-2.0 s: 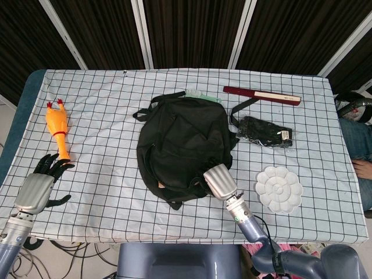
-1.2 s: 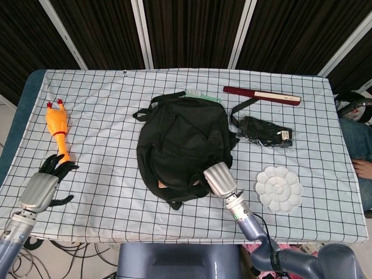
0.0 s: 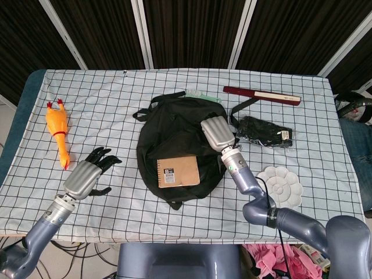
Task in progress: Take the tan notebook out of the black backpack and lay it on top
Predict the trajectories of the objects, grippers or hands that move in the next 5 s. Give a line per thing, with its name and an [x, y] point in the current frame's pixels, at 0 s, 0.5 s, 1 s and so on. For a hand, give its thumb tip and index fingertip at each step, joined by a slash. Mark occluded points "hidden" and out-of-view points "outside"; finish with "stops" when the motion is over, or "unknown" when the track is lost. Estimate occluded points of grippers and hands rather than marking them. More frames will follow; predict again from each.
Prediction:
tan spiral notebook: [177, 164] [177, 164] [177, 164] [177, 164] [178, 164] [178, 163] [180, 159] [182, 156] [182, 155] [185, 152] [187, 151]
left robot hand: [111, 188]/[122, 162] [129, 194]/[142, 168] [143, 189]/[159, 167] [153, 188]/[168, 168] [156, 183]/[169, 167] [160, 178]/[173, 166] [164, 171]/[176, 163] [165, 166]/[176, 159] [165, 163]/[175, 157] [169, 159]/[177, 155] [170, 158]/[177, 155]
right robot hand: [203, 129]/[203, 119] [207, 127]/[207, 116] [210, 126]/[210, 115] [214, 124]/[213, 114] [216, 124]/[214, 114] [217, 123]/[214, 114] stops

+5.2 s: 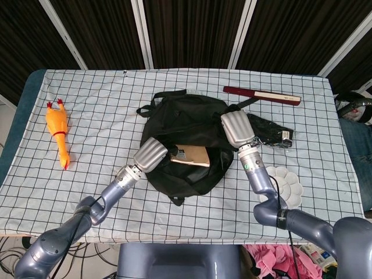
tan spiral notebook: [188, 151] [179, 153] [167, 151] [157, 134] [147, 117] [154, 113] [172, 114] [184, 130] [197, 159] [213, 170] [213, 170]
left robot hand: [171, 158]/[177, 155] [157, 160]/[164, 152] [145, 147]/[150, 138] [135, 119]/[137, 113] [125, 102]/[127, 95] [134, 99]/[137, 93] [156, 104]/[158, 97] [170, 122]/[173, 109] [156, 151]/[164, 126] [112, 162]/[123, 134] [66, 181]/[70, 151]
right robot hand: [220, 123]/[216, 115] [226, 122]/[222, 113] [228, 123]/[225, 113] [225, 132]/[222, 122] [218, 152]/[215, 142] [227, 172]/[222, 153] [257, 174]/[252, 145] [282, 160]/[280, 127] [284, 157]/[280, 123] [290, 159]/[288, 124] [304, 182]/[304, 147]

